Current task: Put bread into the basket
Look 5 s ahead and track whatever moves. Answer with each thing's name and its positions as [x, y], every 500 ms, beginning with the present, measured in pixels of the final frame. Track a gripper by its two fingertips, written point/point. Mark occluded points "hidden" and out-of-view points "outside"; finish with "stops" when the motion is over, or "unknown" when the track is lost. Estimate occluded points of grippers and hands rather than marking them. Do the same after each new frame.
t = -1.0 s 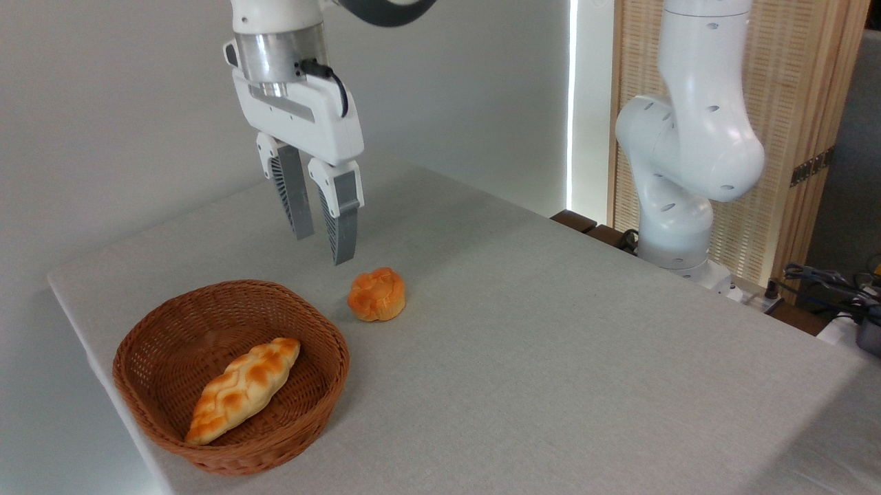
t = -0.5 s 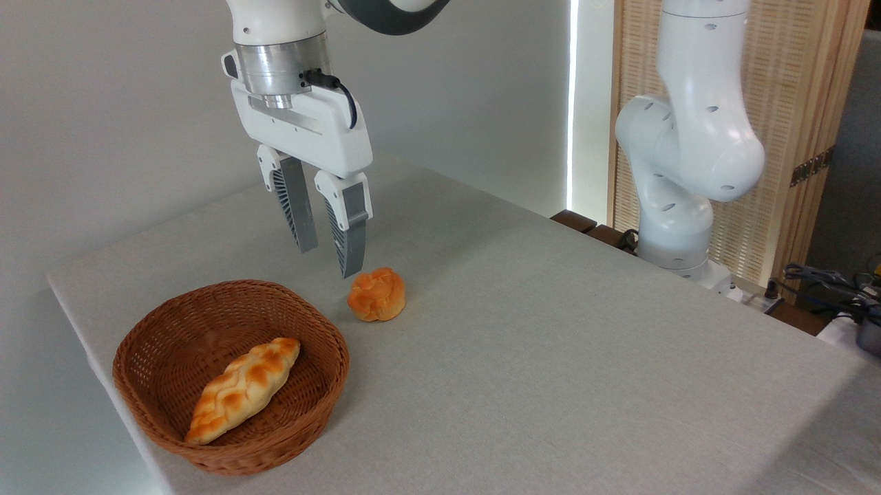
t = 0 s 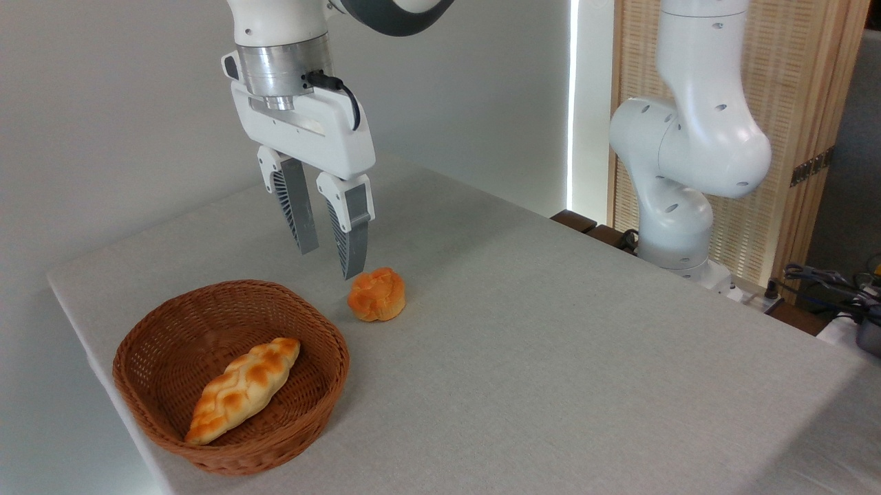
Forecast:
round golden bread roll: [376, 294] [376, 294] [376, 294] [376, 294] [376, 292] [376, 287] [370, 271] [372, 272] [345, 261] [287, 261] [190, 356]
white gripper with gray fingers: [308, 252]/[354, 276] [310, 252]/[352, 279] [312, 252]/[352, 280] [314, 252]/[352, 281] [335, 262]/[367, 291] [368, 281]/[391, 305] [362, 269]/[388, 296] [366, 269]/[384, 286] [341, 252]/[359, 269] [284, 250]/[303, 268] [250, 262]/[277, 295]

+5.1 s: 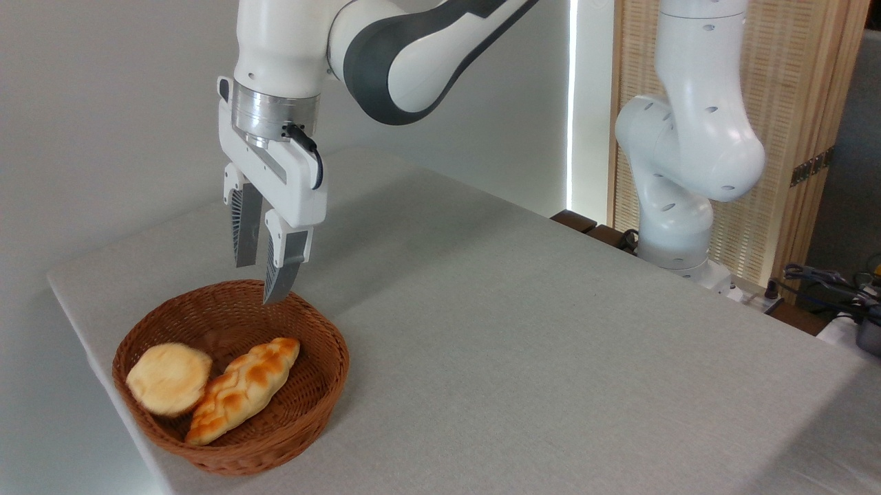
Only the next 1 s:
white gripper with gray fingers: [245, 265]/[274, 301] [288, 221]/[321, 253] [299, 226]/[339, 256]

